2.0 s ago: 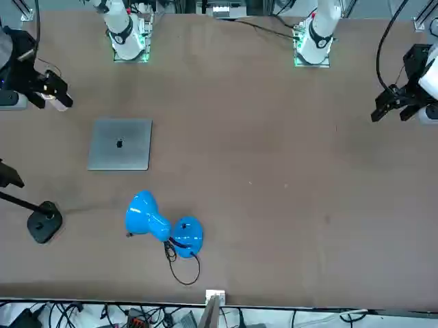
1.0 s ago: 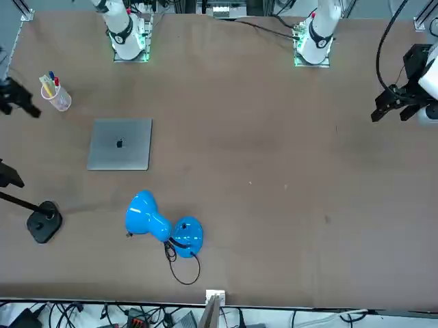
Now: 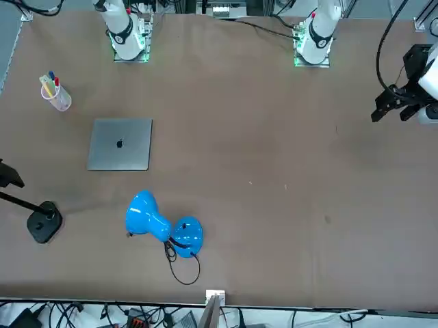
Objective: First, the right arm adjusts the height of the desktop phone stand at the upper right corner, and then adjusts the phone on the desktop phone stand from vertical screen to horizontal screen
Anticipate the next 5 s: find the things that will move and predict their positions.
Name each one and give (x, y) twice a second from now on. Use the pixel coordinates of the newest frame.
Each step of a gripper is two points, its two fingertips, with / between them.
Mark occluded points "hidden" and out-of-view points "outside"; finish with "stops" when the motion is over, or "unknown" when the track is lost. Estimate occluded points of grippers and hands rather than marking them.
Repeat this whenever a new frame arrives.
black smartphone: (5, 173) (5, 173) (5, 173) (5, 173) (5, 173) (5, 172) (5, 172) (7, 174) (11, 176) (16, 178) (20, 181)
left gripper: outside outside outside outside outside outside outside outside (6, 193)/(3, 198) (12, 196)/(8, 203) (17, 199)/(12, 206)

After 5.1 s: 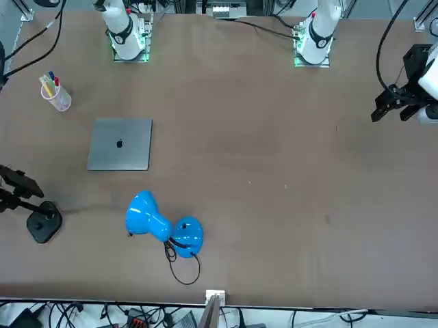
left gripper: (18, 200)/(14, 207) (20, 201)/(15, 208) (21, 203)/(17, 209) (17, 198)/(18, 210) (10, 191)/(19, 211) outside (10, 166)/(0, 176) (26, 144)/(1, 147) (41, 141)/(13, 144) (56, 147)/(31, 157) (63, 164)/(49, 185)

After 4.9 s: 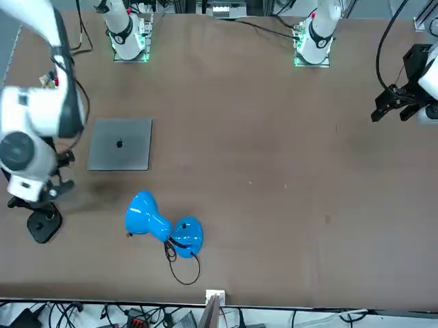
left gripper: (72, 159)/(52, 179) (36, 179)/(38, 204) (38, 188)/(33, 209) (38, 191)/(32, 211) (31, 184)/(26, 207) (25, 180)/(20, 201) (26, 180)/(19, 198) (26, 180)/(19, 194) (25, 180)/(19, 191) (27, 179)/(21, 189) (28, 178)/(22, 188)

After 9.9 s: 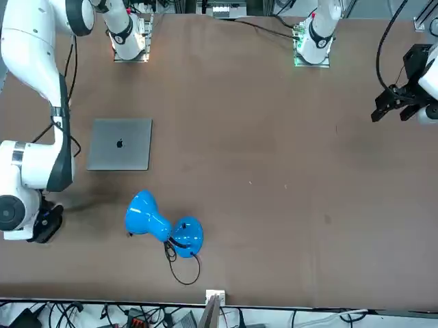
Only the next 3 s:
left gripper: (31, 178)/(23, 186) (31, 178)/(23, 186) (35, 178)/(18, 189) (38, 178)/(14, 191) (39, 176)/(12, 191) (42, 168)/(12, 180) (44, 149)/(14, 156)

